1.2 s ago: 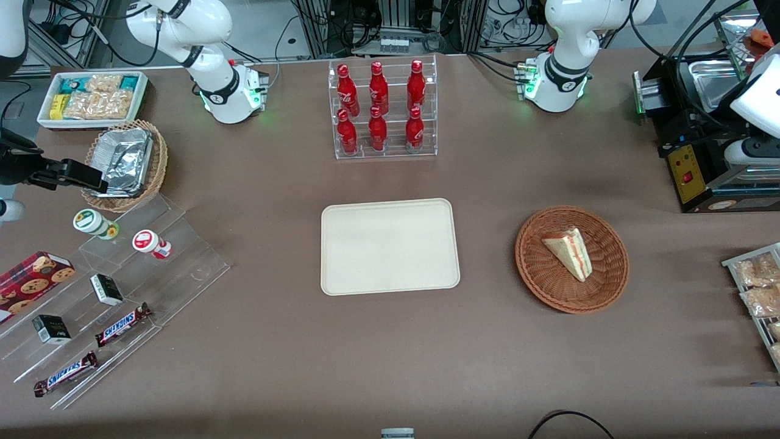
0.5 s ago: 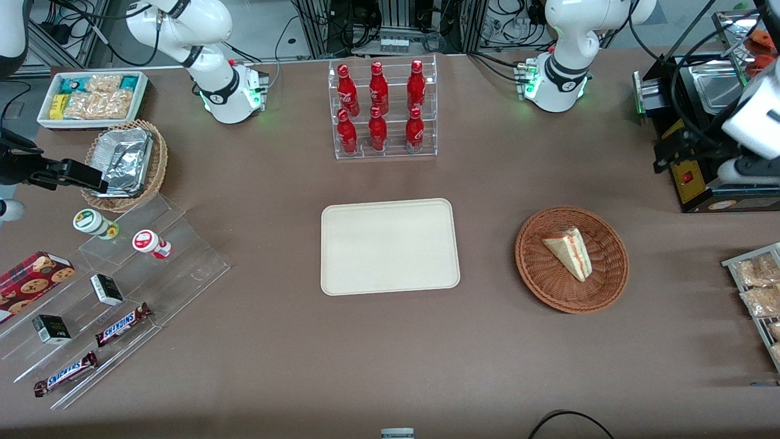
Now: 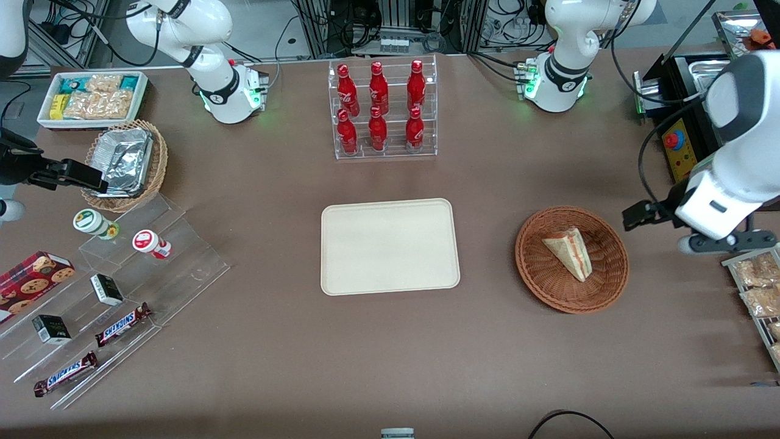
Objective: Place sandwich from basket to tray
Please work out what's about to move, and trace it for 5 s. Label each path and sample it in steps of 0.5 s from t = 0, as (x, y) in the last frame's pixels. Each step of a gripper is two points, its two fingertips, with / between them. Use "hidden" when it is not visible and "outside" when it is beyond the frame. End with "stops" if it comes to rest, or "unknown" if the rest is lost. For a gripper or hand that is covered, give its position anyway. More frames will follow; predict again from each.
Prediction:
triangular sandwich: (569, 252) (569, 252) (569, 252) (569, 252) (569, 252) (570, 254) (582, 253) (542, 248) (464, 245) (422, 246) (400, 245)
gripper: (628, 226)/(672, 223) (588, 247)/(624, 235) (570, 251)/(600, 237) (567, 248)/(596, 234) (560, 249)/(587, 235) (563, 248)/(576, 241) (580, 243)/(586, 240) (545, 230)/(552, 228) (452, 228)/(458, 226) (409, 234)/(414, 234) (394, 233)/(400, 233)

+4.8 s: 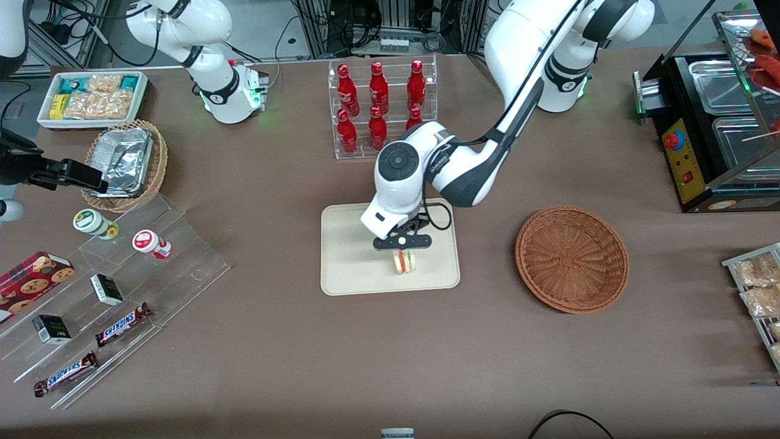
gripper: (398, 234)/(404, 233) (393, 231)/(399, 231) (388, 229)/(401, 229) (381, 234)/(416, 231) (476, 229)/(518, 216) (572, 210)/(619, 202) (644, 176)/(696, 175) (657, 163)/(711, 162) (635, 175)/(689, 178) (656, 178)/(709, 179) unknown

